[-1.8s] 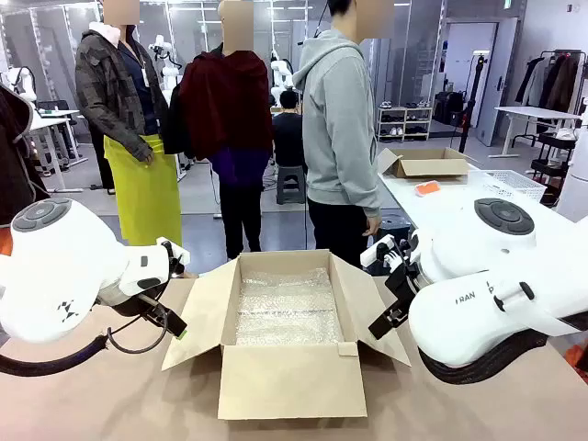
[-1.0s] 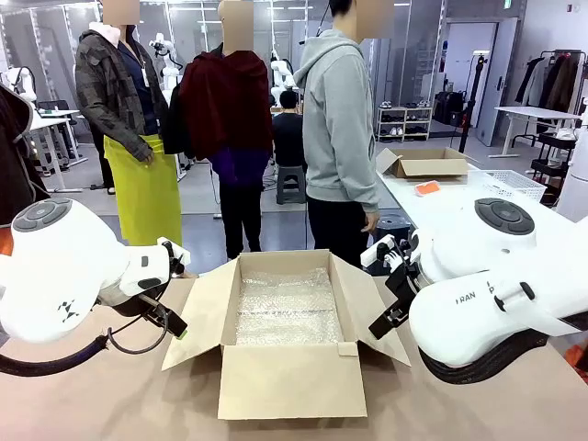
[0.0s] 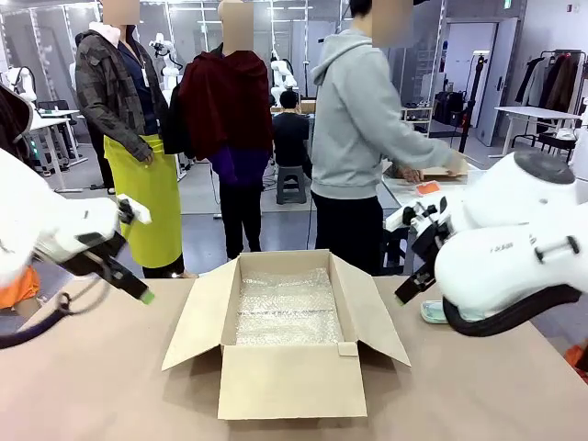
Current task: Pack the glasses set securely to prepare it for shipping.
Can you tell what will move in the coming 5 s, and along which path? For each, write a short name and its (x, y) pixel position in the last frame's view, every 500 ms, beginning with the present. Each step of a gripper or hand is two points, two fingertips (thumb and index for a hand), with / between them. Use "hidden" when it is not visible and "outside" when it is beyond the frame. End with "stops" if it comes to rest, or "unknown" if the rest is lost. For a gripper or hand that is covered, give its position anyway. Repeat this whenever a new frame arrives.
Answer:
pink glasses case: (428, 188) (430, 188) (427, 171) (418, 156) (408, 145) (402, 143) (404, 141) (408, 152) (404, 165) (409, 171) (412, 171)
hand on the left: (464, 167)/(461, 175) (513, 175)/(516, 182) (500, 153)/(499, 162) (456, 141)/(456, 148) (415, 133)/(419, 137) (408, 129)/(413, 136) (406, 134)/(413, 142) (412, 147)/(418, 160) (406, 165)/(411, 175) (409, 171)/(413, 180) (411, 171)/(414, 179)
hand on the right: (421, 175)/(419, 183) (426, 179)/(421, 188) (424, 165)/(419, 174) (414, 153)/(409, 162) (402, 147)/(401, 153) (399, 143)/(402, 151) (405, 138)/(405, 150) (408, 145)/(413, 154) (409, 157)/(413, 167) (416, 163)/(421, 172) (419, 164)/(424, 174)
robot's left gripper: (151, 300)/(126, 281) (109, 259)/(88, 239) (113, 242)/(90, 220) stops
robot's right gripper: (429, 280)/(400, 300) (474, 272)/(446, 292) (489, 276)/(461, 297) (489, 275)/(461, 296) (496, 261)/(489, 287) (477, 263)/(479, 287) (466, 279)/(473, 301) (461, 291)/(471, 313) (454, 304)/(465, 325) (455, 314)/(463, 331) (454, 315)/(459, 327)

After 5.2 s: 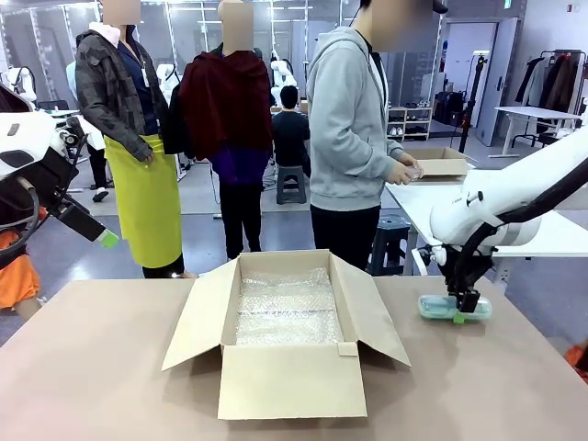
mint green glasses case: (455, 308) (450, 267) (440, 248) (425, 243) (373, 243) (314, 257) (300, 274) (295, 285) (294, 293) stops
pink glasses case: (411, 172) hidden hidden hidden hidden hidden hidden (441, 310) stops
hand on the left: (410, 171)/(413, 179) (409, 172)/(411, 180) (408, 171)/(411, 178) (407, 167)/(411, 173) (406, 170)/(409, 175) (405, 175)/(408, 181) outside (447, 293)/(424, 310) (443, 282)/(420, 303) (406, 255)/(393, 269) outside
robot's right gripper: (451, 306)/(458, 321) (447, 254)/(454, 269) (442, 253)/(449, 268) (441, 251)/(448, 266) (359, 236)/(367, 250) (308, 258)/(313, 271) (296, 275)/(300, 289) (293, 285)/(294, 300) (294, 290)/(295, 309) (290, 279)/(290, 300) (291, 284)/(292, 305)

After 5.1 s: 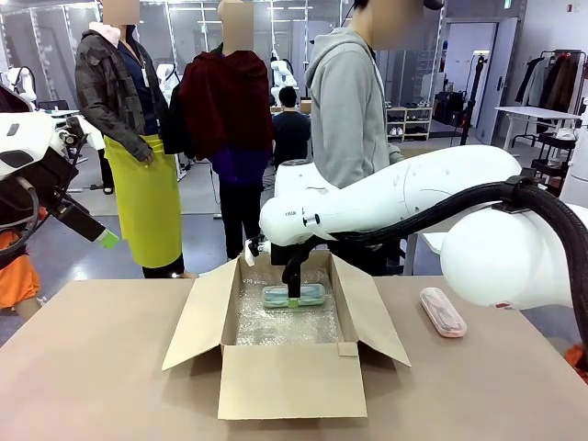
clear bubble wrap sheet: hidden hidden hidden (444, 200) (438, 202) (418, 196) (406, 194) (408, 194) (410, 192) (413, 199) (415, 202)
hand on the left: outside outside outside (442, 217)/(447, 227) (429, 210)/(424, 220) (414, 186)/(410, 196) (405, 173)/(404, 185) (404, 182)/(401, 193) (403, 193)/(396, 203) (431, 208)/(431, 219) (439, 210)/(438, 222)
hand on the right: outside outside outside outside outside outside (413, 163)/(421, 165) (403, 162)/(407, 167) (403, 162)/(408, 166) (418, 173)/(426, 176) (427, 184)/(436, 189)
robot's right gripper: (291, 284)/(292, 305) (291, 284)/(292, 305) (296, 270)/(295, 291) (334, 241)/(327, 263) (384, 247)/(365, 267) (437, 261)/(405, 273) (458, 282)/(422, 287) (466, 297)/(429, 298) (464, 309)/(427, 308) (460, 313)/(424, 312) (454, 318)/(426, 317)

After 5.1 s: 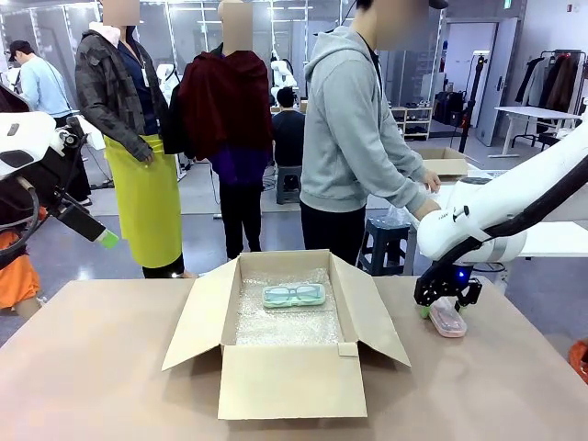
pink glasses case: (443, 312) (446, 311) (444, 280) (412, 265) (373, 253) (318, 258) (300, 281) (294, 308) (294, 319) (294, 324) (294, 324)
clear bubble wrap sheet: (415, 202) (415, 202) (413, 202) (424, 200) (433, 196) (436, 191) hidden (450, 115) (445, 115) (433, 120) (432, 122)
hand on the left: (439, 210)/(438, 222) (436, 212)/(436, 224) (427, 217)/(426, 228) outside outside (427, 175)/(424, 181) outside (450, 104)/(447, 114) (443, 94)/(443, 102) (440, 105)/(444, 111) (454, 119)/(458, 124)
hand on the right: (429, 186)/(437, 191) (432, 188)/(441, 191) (425, 185)/(434, 188) outside outside outside outside outside outside (407, 142)/(414, 145) outside
robot's right gripper: (452, 318)/(428, 317) (453, 314)/(428, 313) (450, 284)/(425, 285) (429, 270)/(409, 277) (367, 250)/(362, 265) (312, 254)/(312, 270) (295, 284)/(295, 300) (289, 312)/(289, 327) (291, 312)/(290, 333) (294, 302)/(292, 324) (294, 305)/(292, 327)

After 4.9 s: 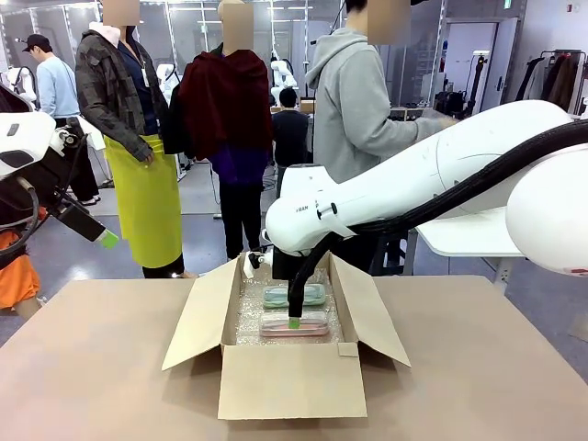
brown cardboard box: hidden hidden hidden (454, 190) (452, 191) (445, 191) (435, 192) stops
hand on the left: (454, 119)/(458, 124) outside outside outside outside outside (429, 179)/(428, 187) (430, 179)/(429, 187) (430, 179)/(431, 187) (431, 178)/(432, 186) (441, 188)/(436, 203)
robot's left gripper: (114, 243)/(91, 221) (114, 243)/(91, 221) (114, 245)/(91, 223) (124, 267)/(101, 266) (154, 271)/(134, 289) (159, 276)/(152, 306) (166, 284)/(160, 314) (166, 285)/(159, 315) (174, 298)/(168, 328) (179, 300)/(172, 328) (186, 305)/(180, 333)
robot's right gripper: (294, 305)/(292, 327) (294, 305)/(292, 327) (294, 304)/(292, 325) (309, 259)/(305, 281) (360, 243)/(348, 265) (426, 239)/(401, 259) (447, 242)/(419, 259) stops

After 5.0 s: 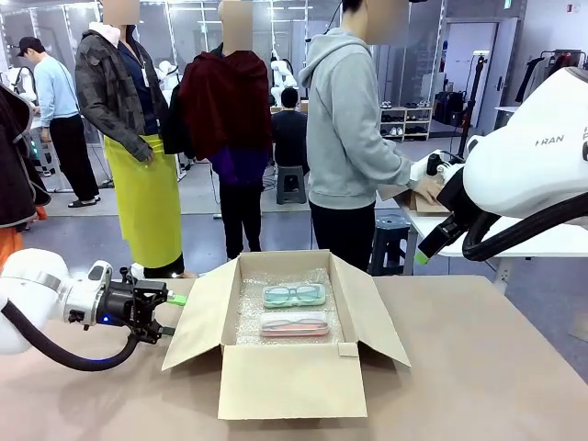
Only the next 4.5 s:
mint green glasses case: (294, 296) (294, 296) (294, 296) (294, 296) (294, 296) (281, 295) (250, 292) (223, 293) (194, 298) (167, 299)
pink glasses case: (294, 324) (294, 324) (294, 324) (294, 324) (294, 324) (281, 323) (247, 320) (216, 321) (183, 327) (156, 329)
open cardboard box lined with bubble wrap: (288, 323) (288, 323) (288, 323) (288, 323) (288, 323) (274, 322) (238, 318) (205, 320) (168, 327) (139, 329)
hand on the left: (441, 188)/(436, 203) (442, 188)/(438, 207) (442, 188)/(438, 208) (442, 188)/(438, 208) (442, 188)/(438, 208) (442, 188)/(438, 208) (442, 188)/(438, 208) (442, 188)/(438, 208) (436, 190)/(432, 207) (419, 186)/(414, 201)
robot's left gripper: (186, 305)/(180, 333) (195, 300)/(192, 327) (188, 297)/(188, 309) (189, 300)/(189, 301) (189, 301)/(189, 302) (186, 302)/(186, 303) (138, 301)/(138, 302) (101, 305)/(102, 305) (65, 309)/(66, 310) (26, 311)/(26, 312)

